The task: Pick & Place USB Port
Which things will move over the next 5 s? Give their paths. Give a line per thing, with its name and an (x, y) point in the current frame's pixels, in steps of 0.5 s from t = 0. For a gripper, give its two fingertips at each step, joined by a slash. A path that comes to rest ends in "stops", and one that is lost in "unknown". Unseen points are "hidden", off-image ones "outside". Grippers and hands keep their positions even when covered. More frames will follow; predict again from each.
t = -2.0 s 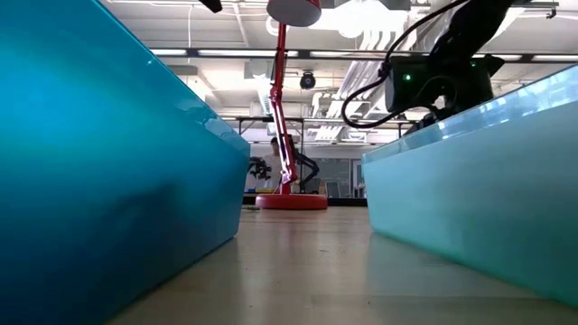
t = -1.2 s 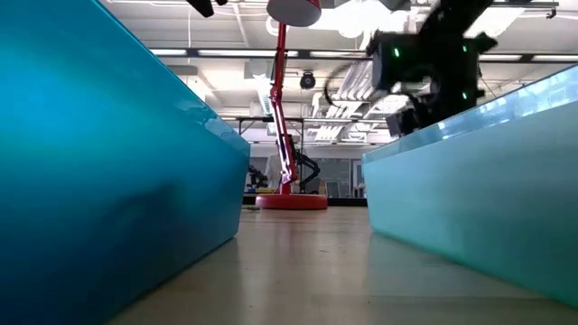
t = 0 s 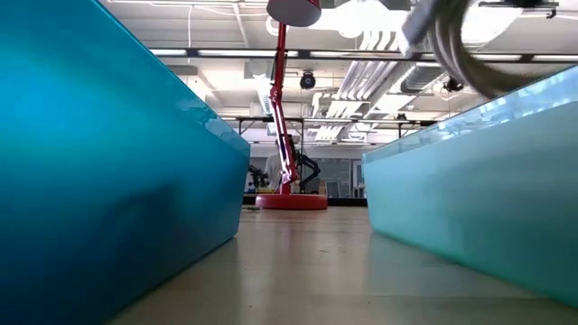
robot's left gripper: outside outside outside outside (178, 3)/outside (229, 72)/(224, 75) (240, 120)/(248, 121) (218, 157)/(231, 157) (221, 168)/(235, 167) (224, 180)/(238, 179) (225, 188)/(238, 188)

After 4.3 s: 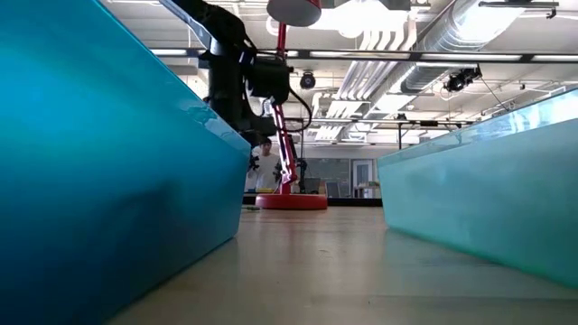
small green circuit board: (249, 209) (249, 209) (249, 209) (247, 205) (243, 139) hidden hidden hidden hidden hidden hidden
robot's left gripper: (221, 177)/(235, 176) (225, 182)/(239, 182) (222, 200)/(236, 201) (228, 200)/(229, 200) (227, 136)/(227, 136) (184, 23)/(183, 22) outside (30, 45)/(27, 44) (98, 98)/(95, 97) (60, 178)/(37, 176) (85, 106)/outside
robot's right gripper: outside outside outside outside/(535, 3) outside outside outside outside outside stops

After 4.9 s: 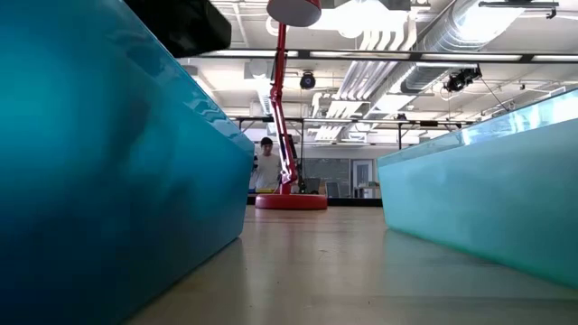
robot's left gripper: (89, 133)/outside (75, 15)/outside outside outside outside outside outside outside outside outside outside

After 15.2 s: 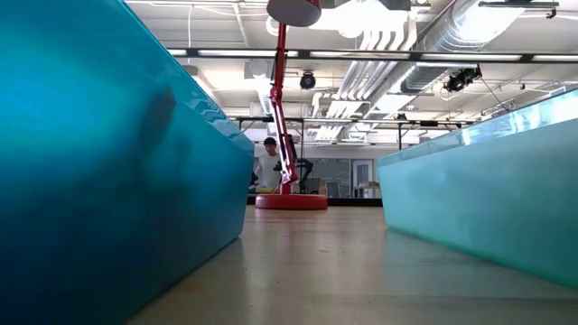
robot's right gripper: outside outside outside (542, 41)/(539, 42) outside outside outside outside outside outside (514, 12)/(511, 14)

